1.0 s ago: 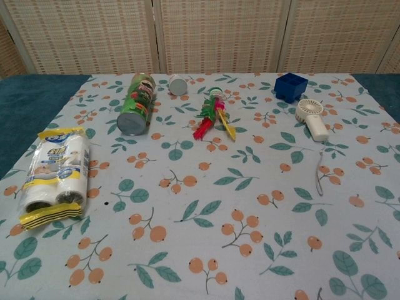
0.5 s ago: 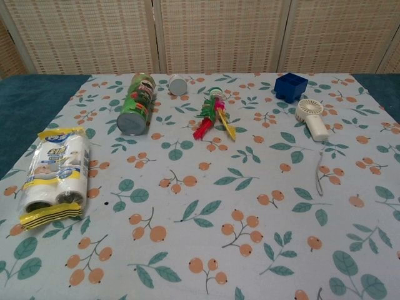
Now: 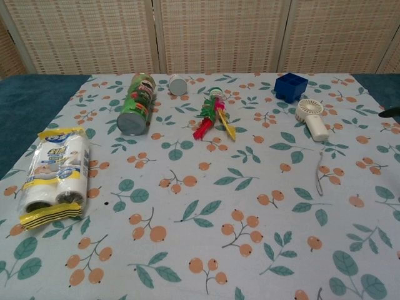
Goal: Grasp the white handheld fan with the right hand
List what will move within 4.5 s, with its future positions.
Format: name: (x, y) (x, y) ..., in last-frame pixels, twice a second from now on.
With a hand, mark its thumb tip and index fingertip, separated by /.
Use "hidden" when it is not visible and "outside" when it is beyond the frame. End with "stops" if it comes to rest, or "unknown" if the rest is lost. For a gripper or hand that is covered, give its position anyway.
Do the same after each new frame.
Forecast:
five-fingered robot hand: (399, 139)/(379, 115) (372, 122)/(345, 101) (352, 123)/(331, 106) (348, 128)/(328, 112) (343, 131)/(324, 115) (338, 130)/(320, 115) (336, 129)/(318, 114) (335, 130)/(317, 115) (337, 129)/(318, 113) (344, 125)/(322, 107)

